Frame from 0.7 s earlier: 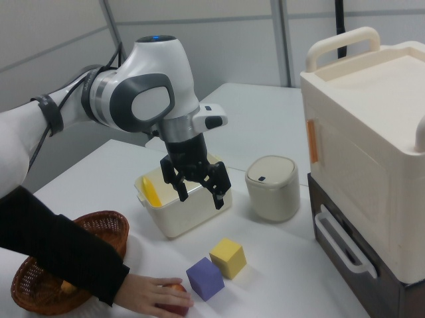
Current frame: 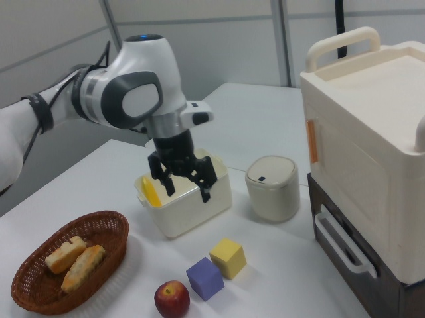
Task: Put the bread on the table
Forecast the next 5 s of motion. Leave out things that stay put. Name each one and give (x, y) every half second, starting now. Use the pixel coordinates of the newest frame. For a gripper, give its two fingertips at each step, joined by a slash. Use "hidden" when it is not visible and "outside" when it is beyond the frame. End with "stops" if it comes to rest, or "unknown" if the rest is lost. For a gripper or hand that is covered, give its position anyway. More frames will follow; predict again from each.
small golden bread roll: (66, 255) (66, 255) (66, 255) (66, 255) (66, 255) (68, 254) (93, 249) (131, 242) (178, 249) (257, 296) (348, 304)
gripper: (206, 200)/(174, 195) (157, 189)/(128, 184) (96, 200)/(68, 196) (71, 228)/(45, 224) (78, 245)/(55, 241) (74, 248)/(69, 247) (72, 229)/(69, 228) (113, 208)/(111, 207) (179, 232)/(176, 231) (209, 249)/(191, 244) (209, 224)/(174, 215)

